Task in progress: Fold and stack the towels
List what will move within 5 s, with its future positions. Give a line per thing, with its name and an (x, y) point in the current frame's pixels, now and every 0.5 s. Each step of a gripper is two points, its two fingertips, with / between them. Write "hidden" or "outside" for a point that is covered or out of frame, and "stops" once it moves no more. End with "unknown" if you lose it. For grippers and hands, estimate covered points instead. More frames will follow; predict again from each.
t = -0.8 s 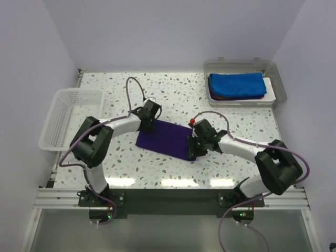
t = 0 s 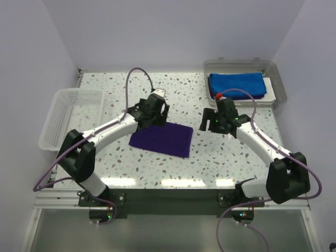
purple towel: (162, 139) (162, 137) (163, 138) (163, 138) (162, 137) (163, 137) (169, 134) (176, 131) (192, 105) (210, 87) (221, 80)
robot's left gripper: (147, 117)/(162, 121) (181, 138)/(190, 144) (183, 145)/(191, 150) (184, 147)/(184, 147) (182, 144)/(182, 144) (184, 141)/(184, 141) (177, 142)/(186, 146) (158, 128)/(176, 130) (122, 131)/(139, 132) (120, 132)/(137, 134) (120, 135)/(137, 137)
robot's right gripper: (200, 129)/(213, 131) (210, 137)/(225, 142) (208, 139)/(223, 144) (200, 137)/(212, 145) (187, 134)/(197, 146) (177, 130)/(184, 142) (180, 141)/(180, 141) (192, 129)/(192, 129) (207, 81)/(207, 81) (227, 74)/(227, 74) (239, 71)/(239, 71)

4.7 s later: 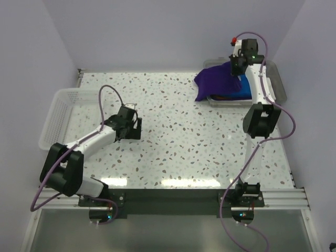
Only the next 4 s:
purple towel: (217, 81) (223, 78) (229, 76) (231, 79) (234, 83) stops
robot's left gripper: (120, 134)/(137, 135) (120, 136)/(137, 137) (120, 136)/(137, 138) (121, 137)/(138, 139) (121, 138)/(138, 140) (120, 134)/(137, 135) (101, 119)/(121, 116) (70, 127)/(90, 118) (76, 136)/(96, 128)
robot's right gripper: (232, 74)/(233, 74) (242, 67)/(242, 67) (247, 66)/(248, 66) (249, 68)/(250, 68) (248, 77)/(253, 76) (255, 77)/(269, 77) (245, 91)/(265, 97) (263, 123)/(286, 129) (255, 133)/(278, 138)

